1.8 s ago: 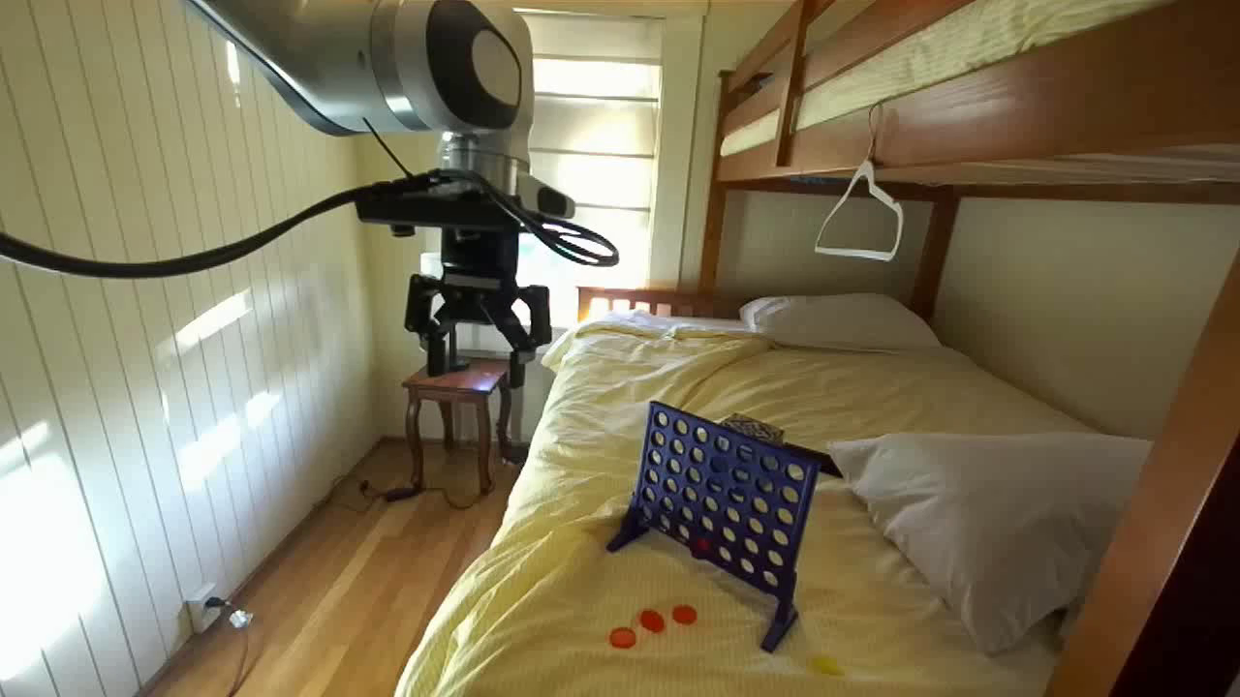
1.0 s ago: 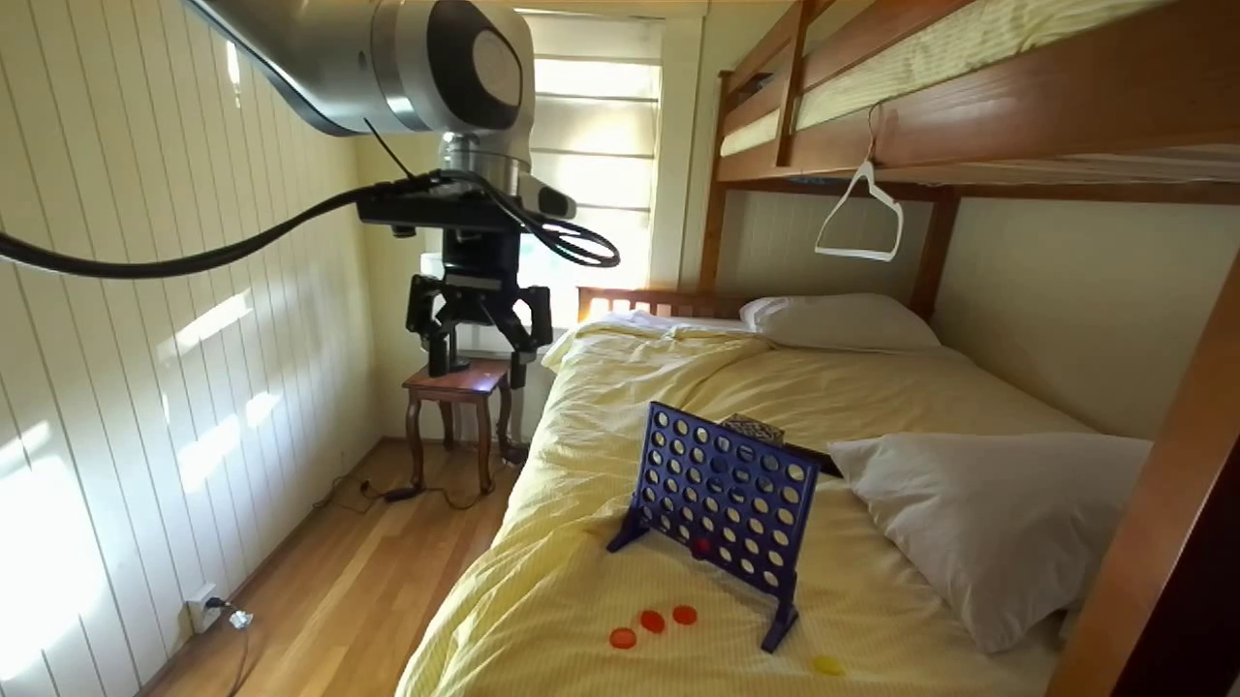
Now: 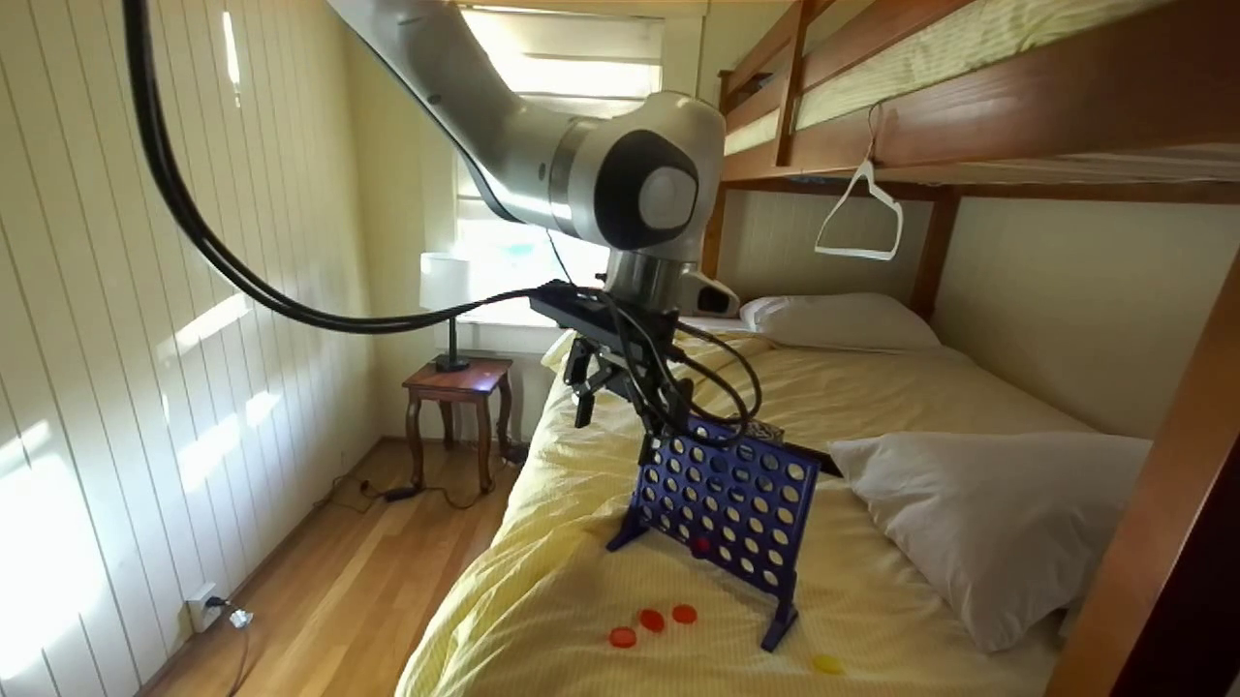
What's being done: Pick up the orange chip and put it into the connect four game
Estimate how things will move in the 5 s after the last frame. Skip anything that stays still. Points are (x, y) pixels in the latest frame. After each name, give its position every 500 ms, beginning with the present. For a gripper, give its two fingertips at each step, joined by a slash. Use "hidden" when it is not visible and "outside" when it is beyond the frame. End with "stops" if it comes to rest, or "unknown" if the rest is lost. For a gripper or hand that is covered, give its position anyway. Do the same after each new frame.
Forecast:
gripper: (647, 463)/(588, 429) (648, 466)/(590, 432) (639, 486)/(584, 449) (656, 516)/(602, 481) (664, 564)/(608, 531) (680, 596)/(623, 563) (686, 616)/(631, 583) (687, 625)/(634, 593) (675, 631)/(639, 608) (681, 629)/(637, 601) (670, 622)/(648, 608)

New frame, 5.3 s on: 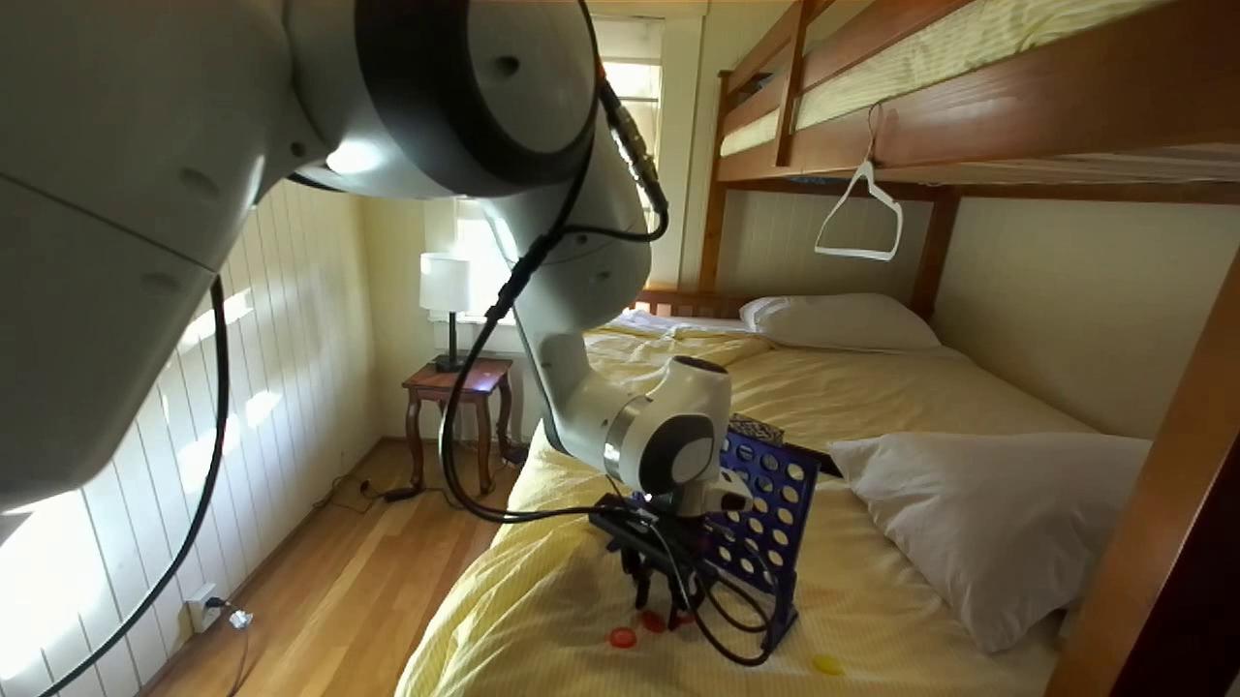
orange chip: (651, 622) (651, 622) (653, 622) (662, 598) (677, 562) (712, 504) (737, 453) (742, 422) (756, 414) stops
gripper: (673, 625)/(644, 606) (675, 628)/(641, 606) (667, 626)/(647, 614) (677, 606)/(657, 594) (690, 567)/(669, 555) (733, 512)/(711, 498) (767, 435)/(745, 423) (761, 412)/(740, 401) (769, 412)/(747, 401) (786, 409)/(764, 398) (777, 403)/(756, 393)

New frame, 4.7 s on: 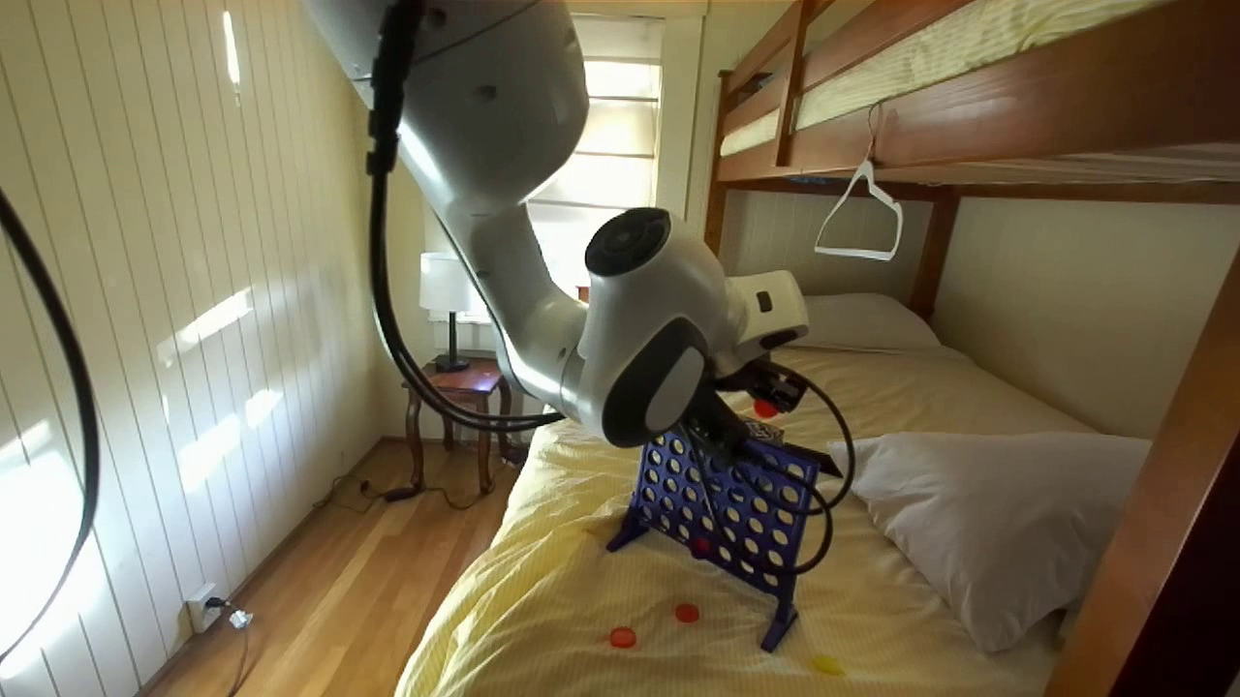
orange chip: (765, 407) (763, 409) (760, 412) (758, 414) (757, 417) (754, 420) stops
gripper: (781, 404)/(759, 394) (777, 404)/(756, 394) (774, 407)/(753, 397) (770, 413)/(749, 404) (770, 416)/(749, 407) stops

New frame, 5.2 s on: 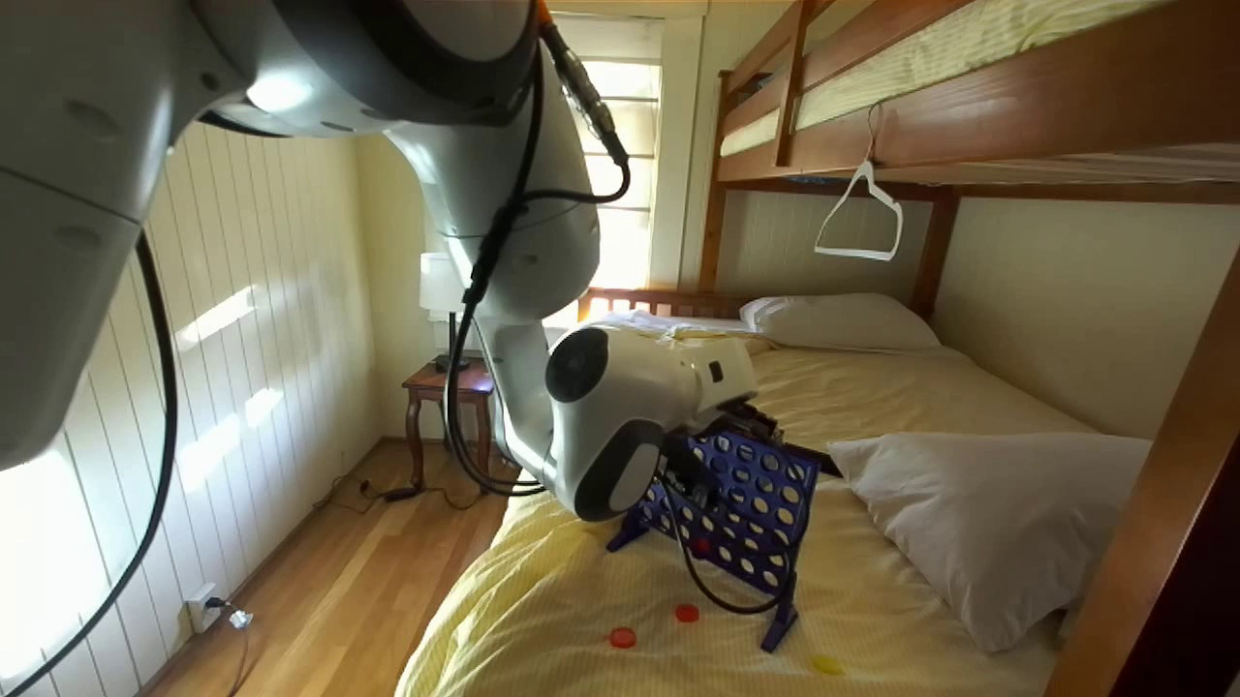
orange chip: (748, 426) (748, 426) (748, 428) (746, 432) (746, 432) (745, 445) (725, 558) (725, 558) (725, 558) (725, 558) hidden
gripper: (765, 424)/(746, 414) (765, 426)/(745, 417) (765, 426)/(745, 417) (759, 429)/(740, 420) (759, 429)/(739, 420) (761, 437)/(721, 418) (763, 440)/(711, 416) (770, 433)/(718, 408) (778, 409)/(724, 384) (784, 423)/(725, 400) (813, 459)/(745, 435)

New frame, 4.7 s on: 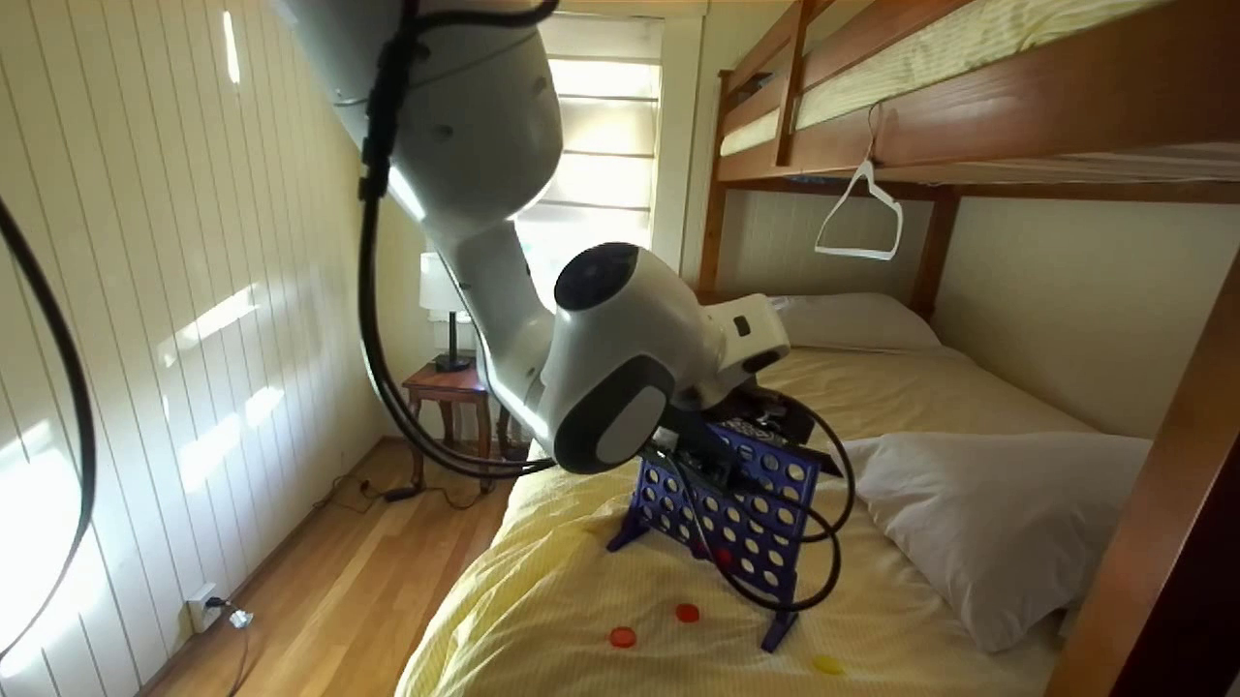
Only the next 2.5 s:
gripper: (792, 436)/(730, 413) (827, 495)/(755, 469) (806, 552)/(733, 519) (780, 580)/(710, 543) (778, 551)/(710, 519) (759, 499)/(692, 474)

